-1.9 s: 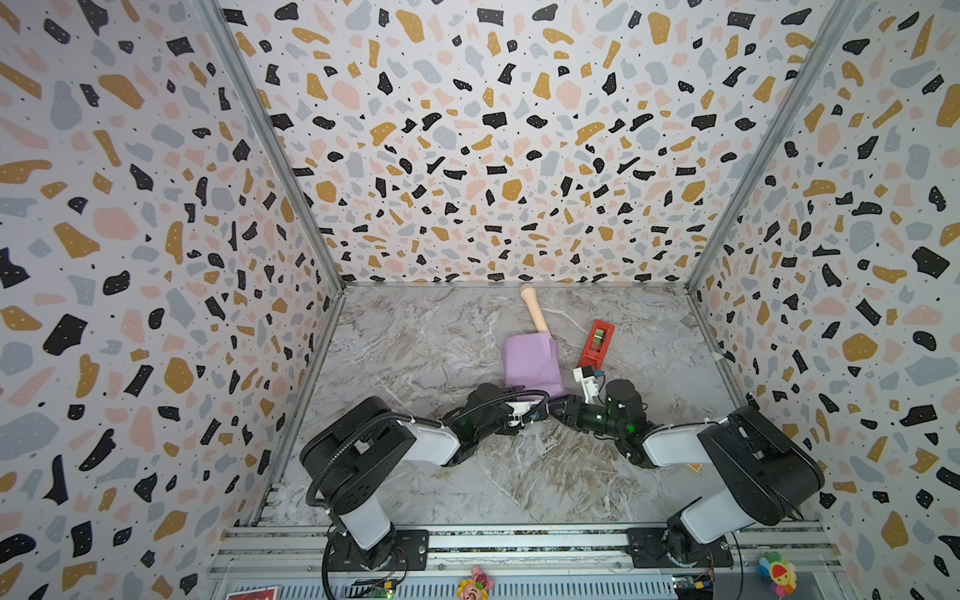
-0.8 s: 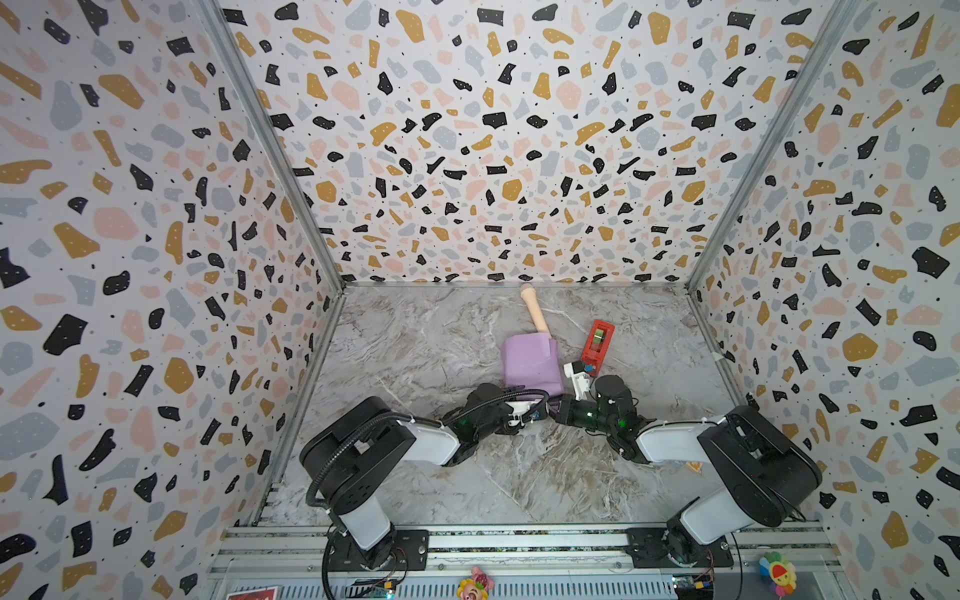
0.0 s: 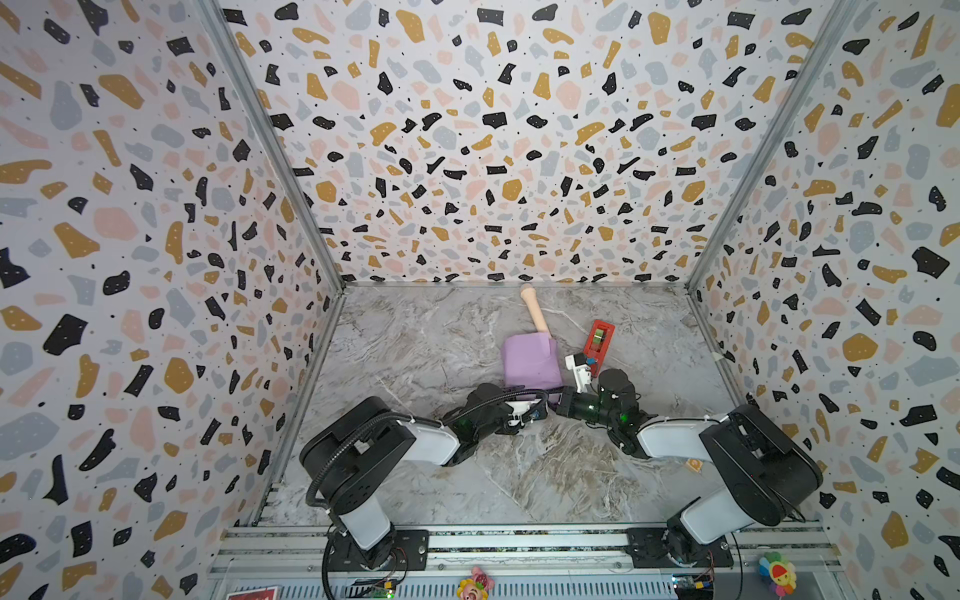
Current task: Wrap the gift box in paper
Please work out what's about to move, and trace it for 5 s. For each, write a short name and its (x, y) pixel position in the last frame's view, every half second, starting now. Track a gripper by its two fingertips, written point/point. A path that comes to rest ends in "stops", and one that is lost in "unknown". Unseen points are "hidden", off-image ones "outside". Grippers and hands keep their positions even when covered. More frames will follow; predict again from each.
gift box in purple paper: (533, 367) (533, 367) (533, 369) (533, 369) (532, 369) (530, 370) (530, 372) (531, 392) (533, 397) (534, 389) (535, 384)
robot's left gripper: (523, 388)/(528, 407) (523, 387)/(528, 408) (522, 386)/(528, 410) (522, 386)/(528, 410) (521, 385)/(528, 411) (510, 367)/(530, 392) (499, 369)/(522, 369) (506, 405)/(526, 403) (506, 398)/(528, 394) (511, 385)/(533, 381) (512, 382)/(534, 377)
robot's right gripper: (538, 393)/(538, 393) (538, 393)/(538, 393) (551, 385)/(551, 385) (540, 412)/(541, 412) (543, 407)/(544, 407) (554, 401)/(563, 400) (544, 368)/(558, 372) (548, 402)/(560, 405) (544, 388)/(558, 392) (543, 377)/(557, 381) (545, 363)/(556, 363)

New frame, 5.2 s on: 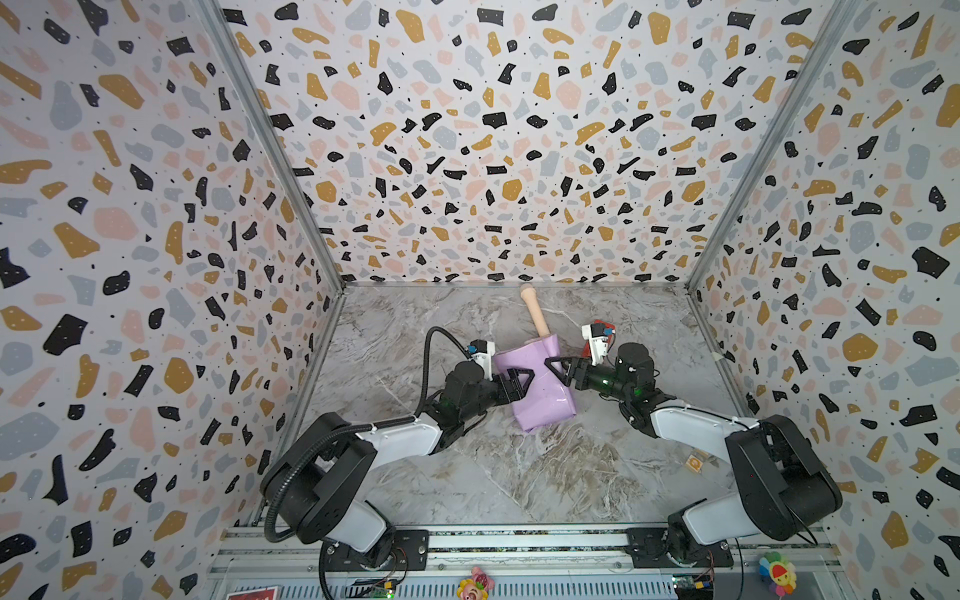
gift box in purple paper: (535, 382) (537, 385) (534, 388) (529, 394) stops
robot's left gripper: (512, 378)/(534, 374) (512, 376)/(533, 372) (510, 376)/(531, 373) (505, 381)/(526, 381) (500, 393)/(520, 394) (496, 397)/(517, 396) (482, 391)/(509, 390) (481, 385)/(509, 385) (481, 378)/(505, 379) (486, 372)/(504, 374) (492, 368)/(502, 369)
robot's right gripper: (546, 362)/(557, 362) (548, 367)/(560, 367) (547, 379)/(558, 378) (545, 384)/(555, 381) (542, 394)/(552, 389) (540, 397)/(550, 395) (538, 396)/(552, 393) (539, 384)/(556, 382) (540, 380)/(559, 376) stops

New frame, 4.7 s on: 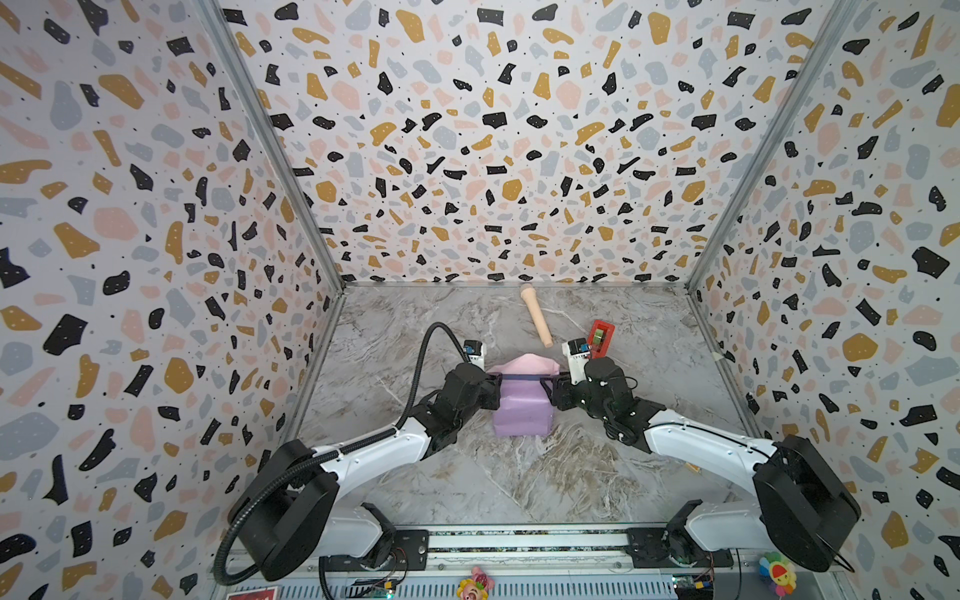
robot's left gripper: (487, 373)/(500, 375) (494, 372)/(501, 373) (501, 370)/(501, 370) (497, 370)/(504, 371) (493, 364)/(500, 364) (498, 364)/(498, 364) (498, 364)/(498, 364) (498, 364)/(498, 364) (499, 364)/(499, 364) (499, 364)/(499, 364) (481, 355)/(499, 355)

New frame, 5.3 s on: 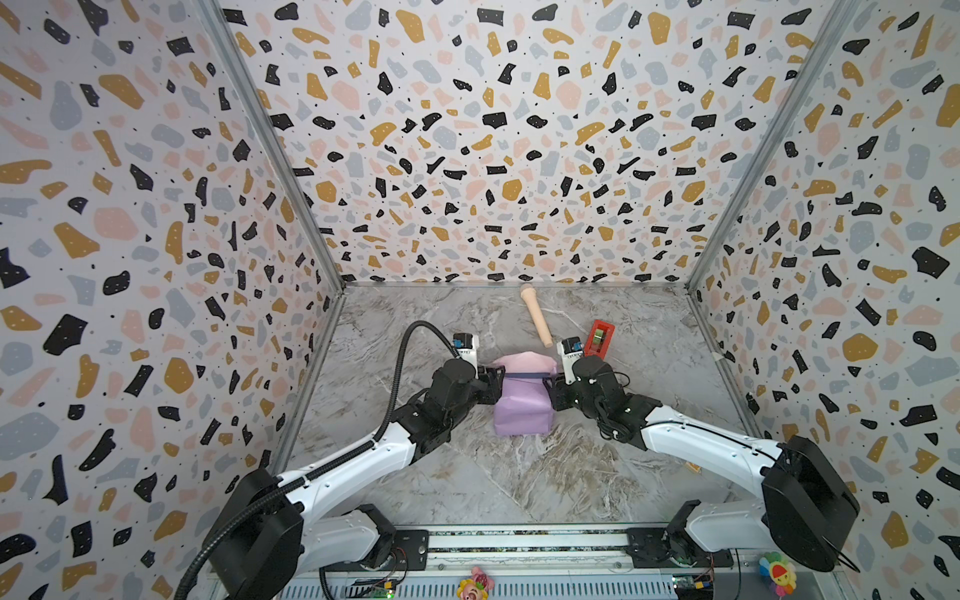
robot's left gripper: (487, 369)/(505, 369) (505, 376)/(508, 376) (504, 373)/(504, 373) (504, 371)/(504, 371) (495, 367)/(512, 368) (481, 368)/(507, 368) (480, 384)/(508, 390) (491, 389)/(520, 402) (497, 377)/(526, 389) stops
robot's right gripper: (544, 378)/(555, 376) (545, 378)/(555, 376) (542, 377)/(553, 375) (538, 395)/(563, 384) (536, 405)/(556, 395) (537, 399)/(554, 391) (538, 398)/(554, 391) (538, 398)/(553, 391) (539, 397)/(554, 390) (540, 396)/(555, 389) (539, 383)/(559, 377)

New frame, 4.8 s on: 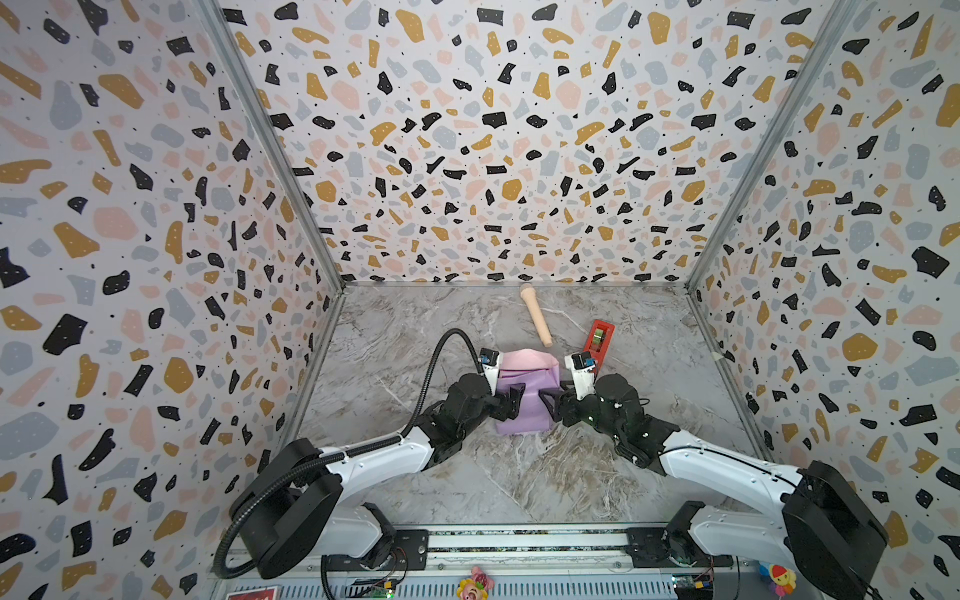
robot's left gripper: (494, 375)/(523, 385) (494, 374)/(523, 383) (486, 372)/(517, 382) (486, 377)/(516, 387) (487, 388)/(516, 400) (478, 381)/(507, 390) (476, 379)/(504, 386) (483, 368)/(506, 373) (493, 362)/(501, 364) stops

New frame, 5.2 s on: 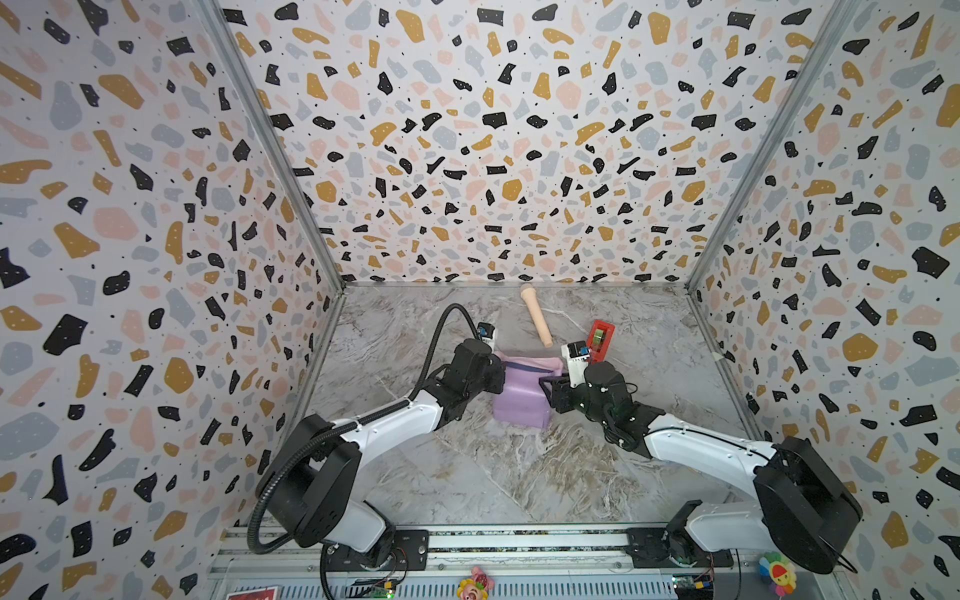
robot's left gripper: (499, 362)/(499, 362) (492, 363)/(498, 363) (476, 369)/(504, 373) stops
robot's right gripper: (541, 379)/(556, 376) (541, 375)/(556, 370) (539, 376)/(554, 371) (543, 373)/(559, 370) (549, 370)/(556, 369) (545, 369)/(547, 368) (557, 358)/(574, 355) (553, 370)/(563, 369) (544, 369)/(554, 367) (538, 371)/(548, 369) (534, 368)/(545, 367)

